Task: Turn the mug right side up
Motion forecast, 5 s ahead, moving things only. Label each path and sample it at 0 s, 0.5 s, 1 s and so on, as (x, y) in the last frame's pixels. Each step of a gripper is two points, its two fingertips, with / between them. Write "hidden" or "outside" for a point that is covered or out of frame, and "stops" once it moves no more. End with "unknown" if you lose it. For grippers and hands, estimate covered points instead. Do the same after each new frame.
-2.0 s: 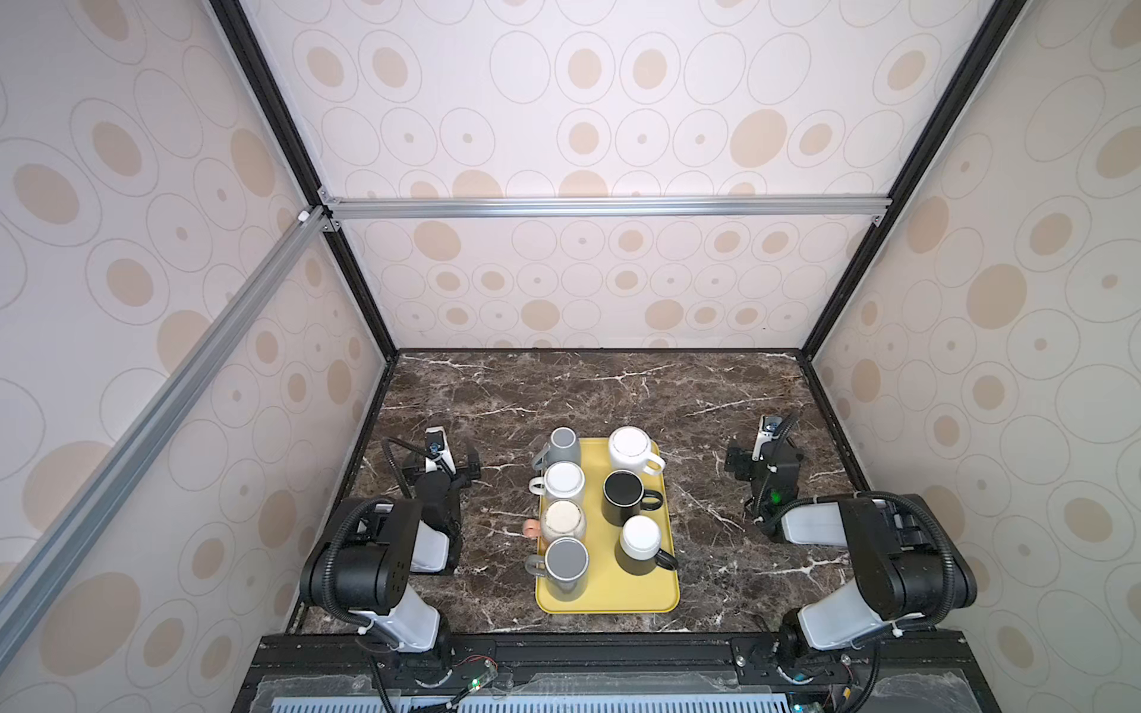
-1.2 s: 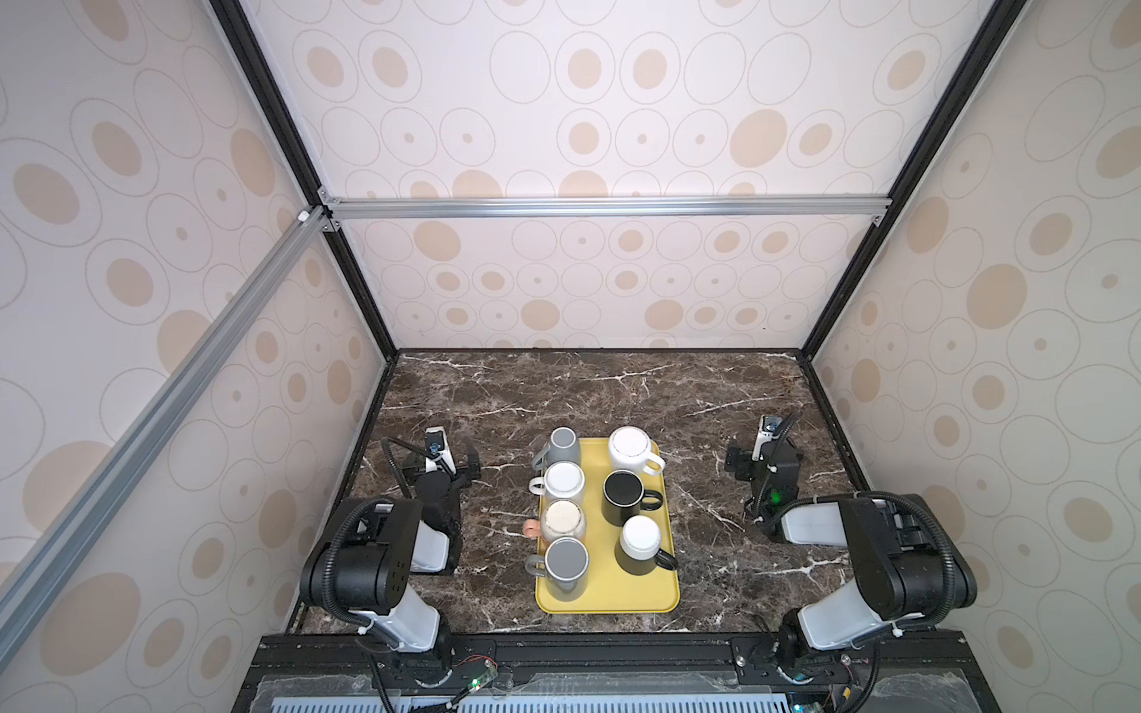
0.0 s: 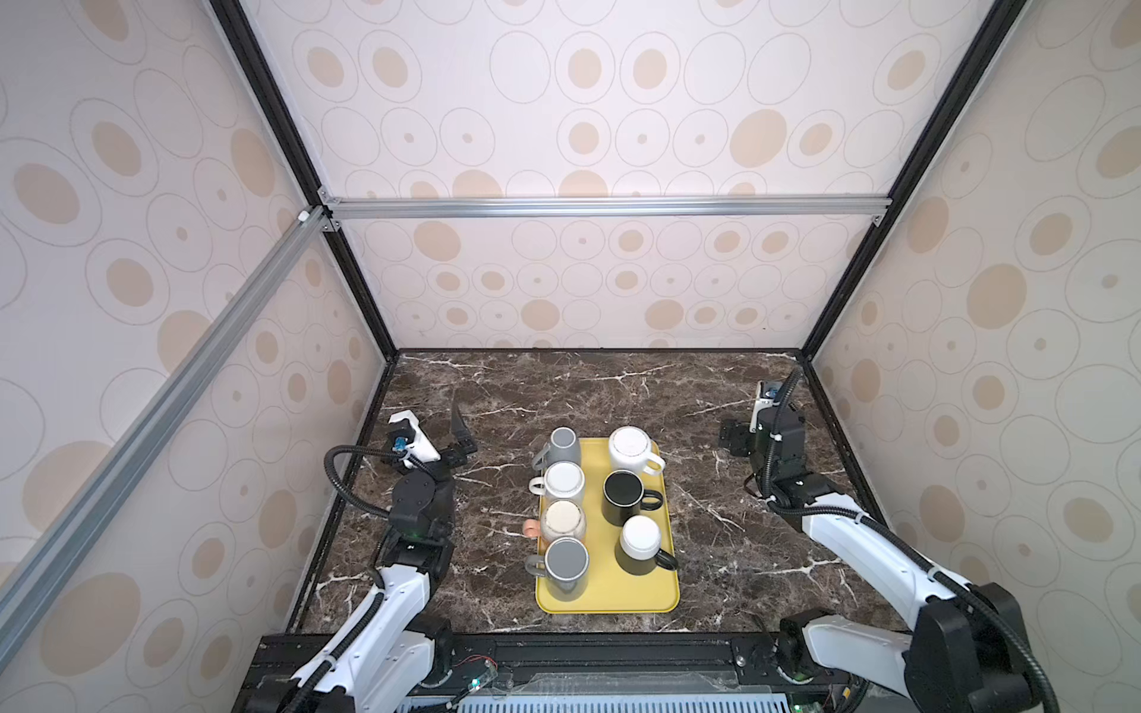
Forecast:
robot's left gripper: (405, 421)/(457, 406) (468, 423)/(517, 423) (483, 486)/(523, 491) (501, 500)/(537, 521) (503, 491)/(539, 501) (523, 492)/(557, 502) (537, 531)/(571, 553) (542, 528)/(575, 563) (544, 533)/(578, 570) (546, 535)/(579, 573) (547, 541)/(580, 580)
robot's right gripper: (727, 415)/(776, 419) (679, 452)/(728, 439) (673, 462)/(721, 447) (664, 465)/(710, 448) (630, 490)/(668, 460) (609, 543)/(630, 495) (623, 539)/(645, 490) stops

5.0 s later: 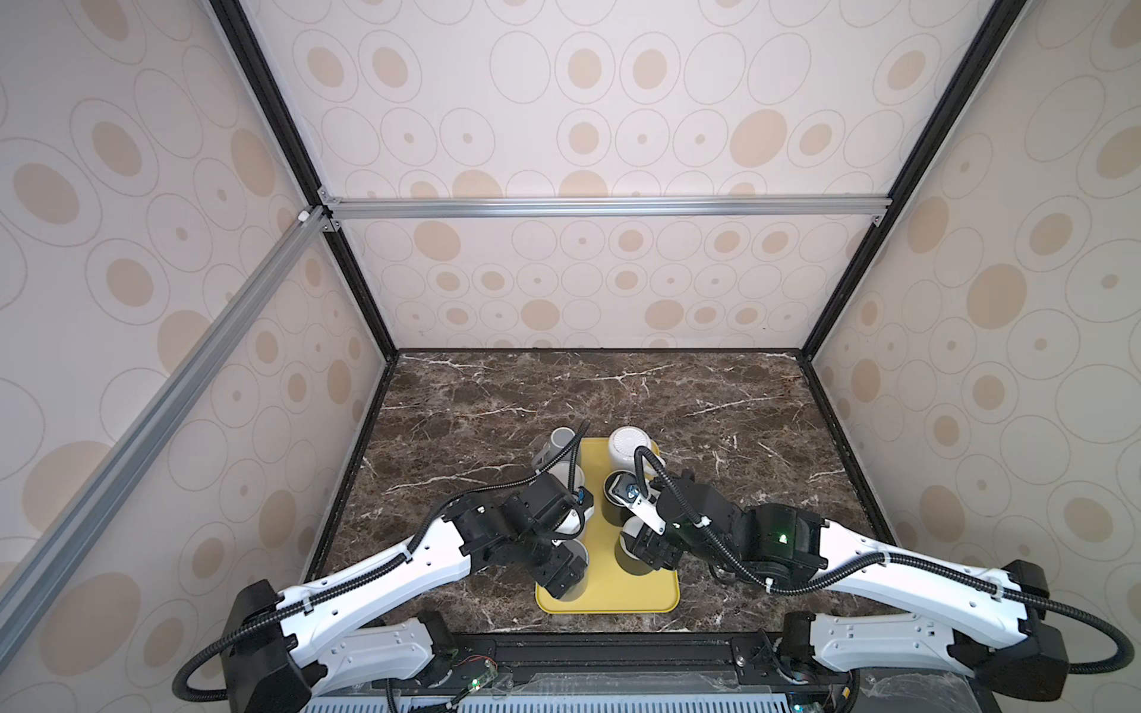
robot's left gripper: (546, 541)/(580, 580) (545, 545)/(578, 580) (545, 552)/(579, 579) (550, 552)/(586, 571) (551, 546)/(592, 566) (548, 540)/(595, 563) (540, 544)/(584, 565) (539, 551)/(581, 572) (544, 552)/(588, 572) (545, 567)/(582, 582) (537, 578)/(573, 594)

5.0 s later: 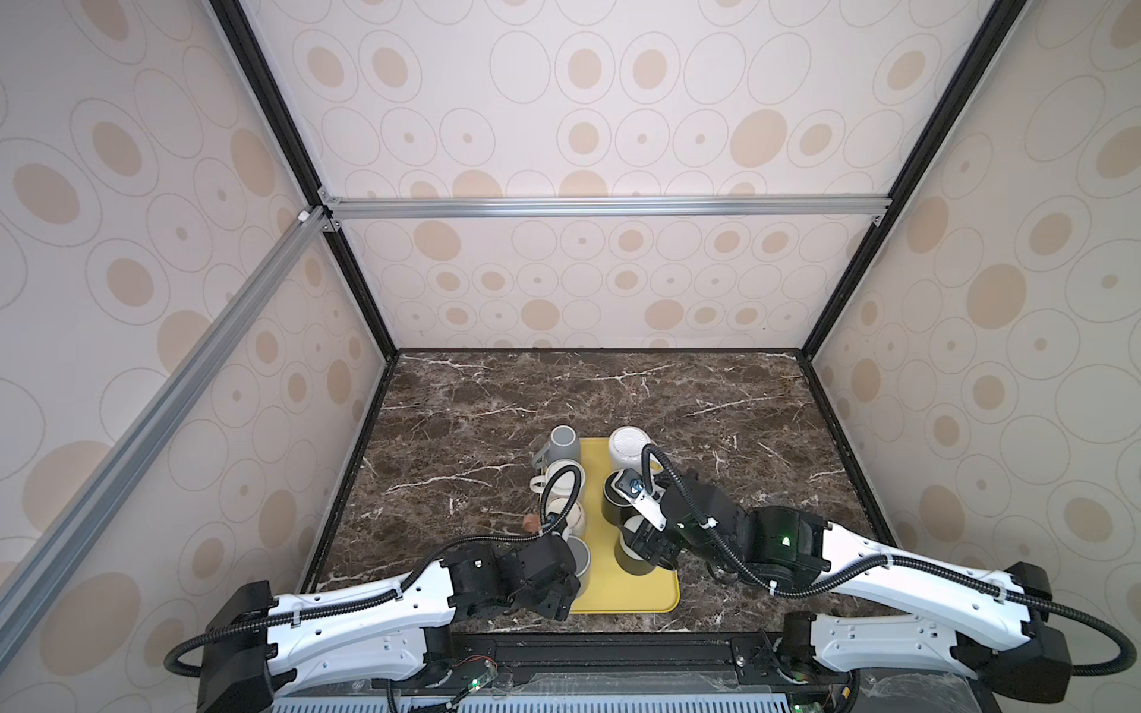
large grey mug: (567, 565) (567, 565) (569, 563) (569, 563) (569, 563) (569, 561) (567, 560) (597, 547) (578, 439) (551, 371) (574, 360)
robot's left gripper: (538, 578)/(574, 593) (535, 579)/(564, 592) (545, 579)/(563, 588) (545, 580)/(563, 590) (546, 581)/(560, 588) (552, 582)/(559, 586) (549, 586)/(556, 590) (577, 570)/(584, 575) (574, 468)/(581, 472) (561, 401)/(566, 401) (583, 391)/(583, 391)
robot's right gripper: (622, 526)/(651, 480) (622, 526)/(651, 481) (622, 527)/(651, 482) (623, 526)/(652, 481) (623, 527)/(652, 482) (623, 527)/(652, 482) (621, 529)/(650, 485) (641, 505)/(677, 469) (658, 457)/(692, 430) (651, 426)/(665, 419) (635, 402)/(643, 400)

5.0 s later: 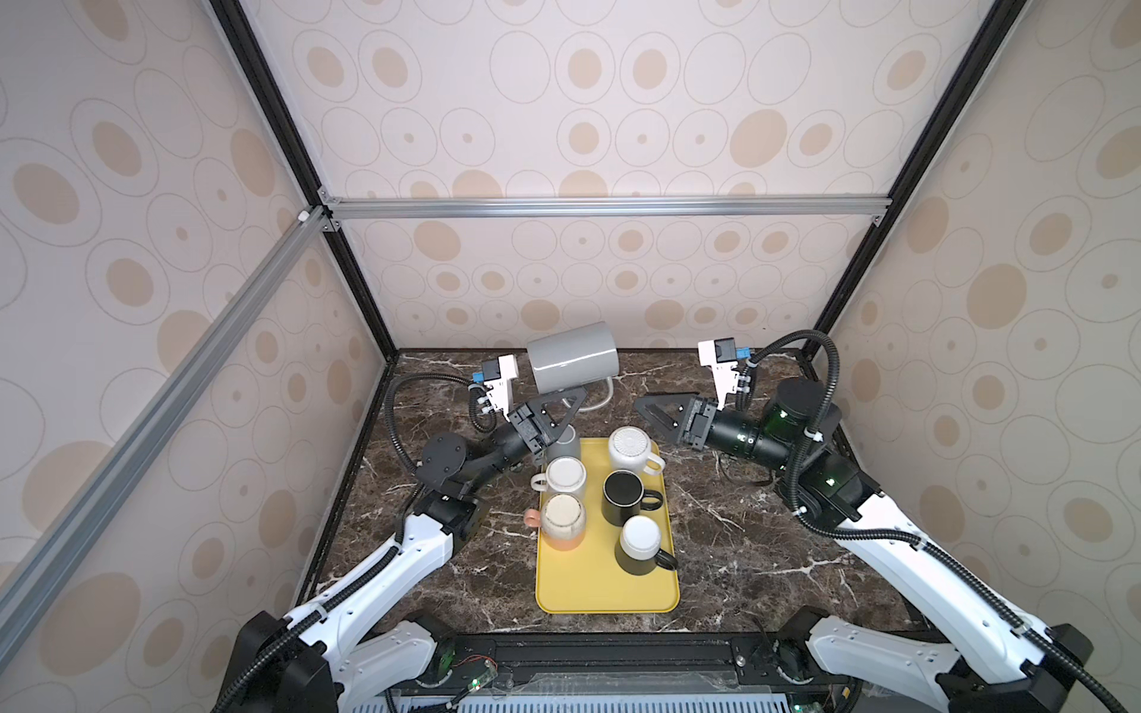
large grey mug: (574, 360) (582, 362) (585, 364) (585, 367) (585, 369) (595, 367) (642, 352) (704, 358) (726, 365) (729, 387) (729, 398)
robot's left gripper: (583, 391)/(583, 391) (594, 395)/(592, 396) (595, 396)/(594, 397) (595, 401)/(594, 401) (597, 403)/(596, 403) (598, 406)/(600, 408) (519, 403)/(559, 401) (521, 417)/(564, 422) (528, 423)/(570, 430) (534, 429)/(574, 437) (536, 432)/(576, 439)
robot's right gripper: (635, 402)/(643, 400) (628, 396)/(634, 394) (617, 392)/(622, 390) (611, 393)/(616, 391) (607, 394)/(611, 393) (606, 399)/(608, 399) (657, 362)/(661, 363) (723, 371)/(729, 371) (733, 378)/(739, 378) (734, 398)/(740, 398) (735, 408)/(740, 408)

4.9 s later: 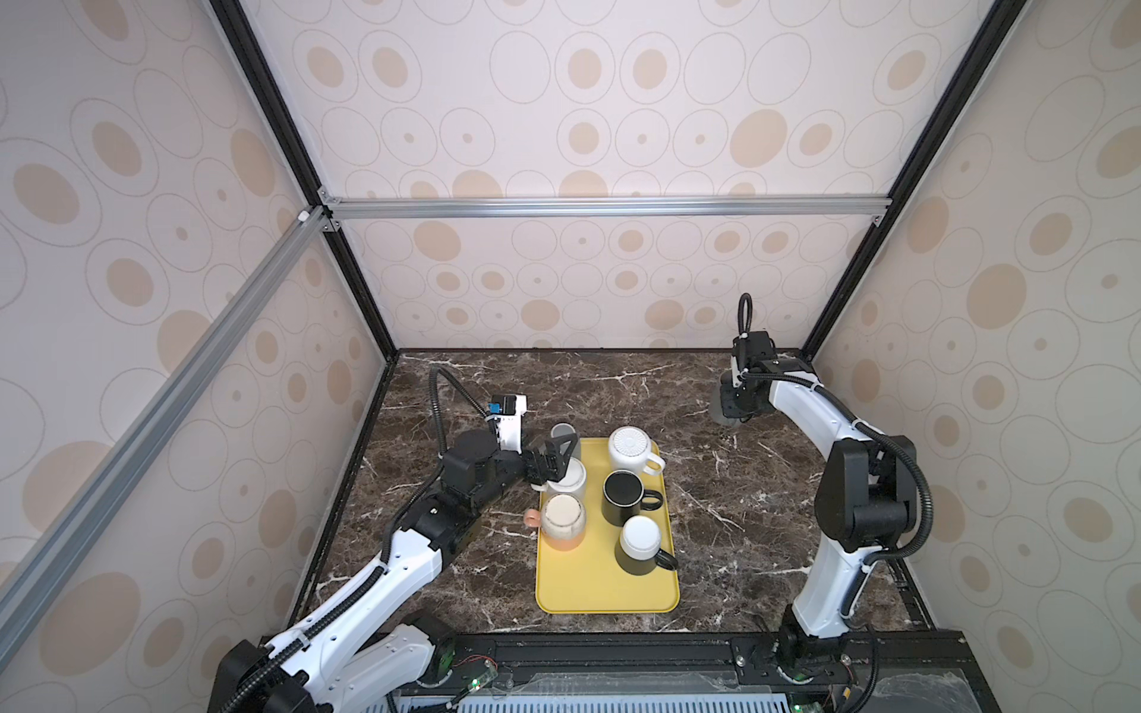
robot's left gripper: (536, 431)/(576, 438) (539, 436)/(578, 443) (540, 437)/(579, 444) (540, 438)/(578, 445) (538, 444)/(578, 452) (536, 449)/(576, 458) (535, 451)/(575, 461) (539, 452)/(578, 462) stops
robot's right gripper: (735, 409)/(740, 408) (734, 410)/(739, 409) (733, 413)/(739, 413) (730, 405)/(748, 404) (677, 436)/(699, 428) (666, 541)/(683, 523) (661, 558)/(675, 541) (655, 558)/(669, 541) (652, 558)/(666, 542) stops

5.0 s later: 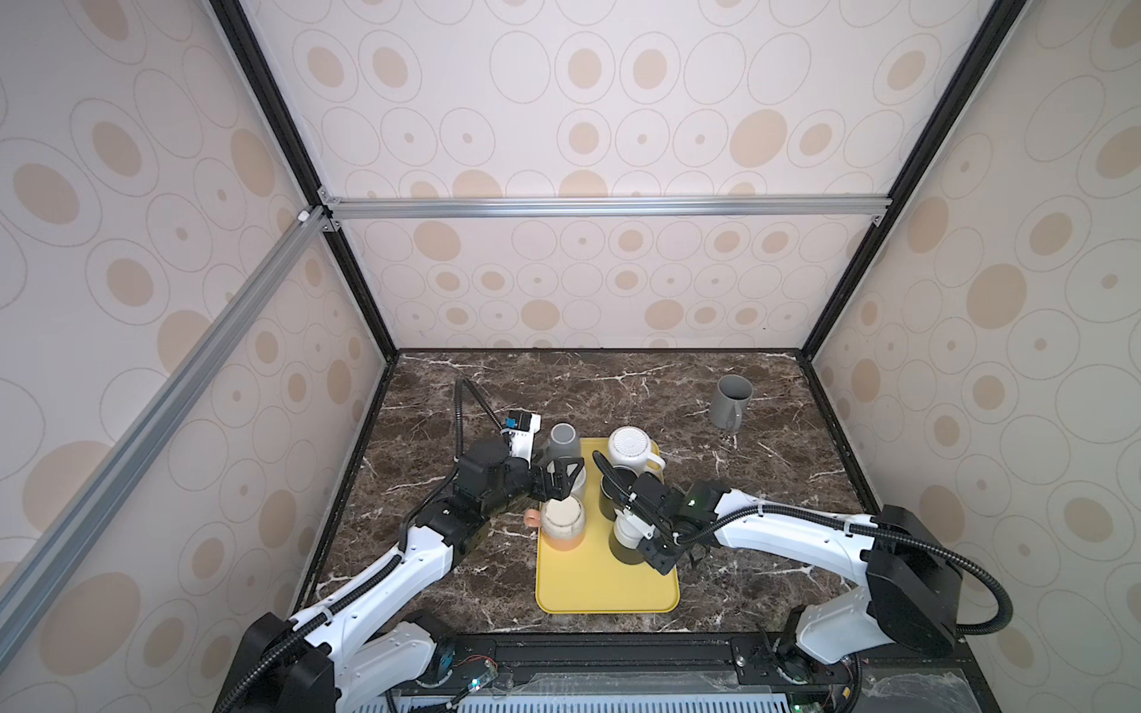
black and white mug: (633, 535) (633, 522) (633, 491) (604, 417) (594, 388) (592, 380) (583, 382) (578, 382) (579, 379) (591, 377) (618, 355)
robot's left gripper: (545, 453)/(583, 462) (545, 452)/(583, 462) (536, 441)/(574, 451) (536, 415)/(565, 422) (544, 409)/(558, 415) (559, 408)/(564, 413) (563, 410)/(566, 415) (566, 412)/(567, 415) (565, 409)/(566, 410) (572, 405)/(573, 406) (590, 382)/(593, 382)
robot's right gripper: (651, 556)/(658, 547) (656, 555)/(660, 549) (658, 528)/(664, 522) (602, 439)/(609, 436) (589, 421)/(594, 420) (584, 411)/(588, 409) (574, 415)/(578, 414) (569, 416)/(573, 415) (568, 412)/(572, 411) (567, 412)/(580, 409) (617, 449)/(640, 443)

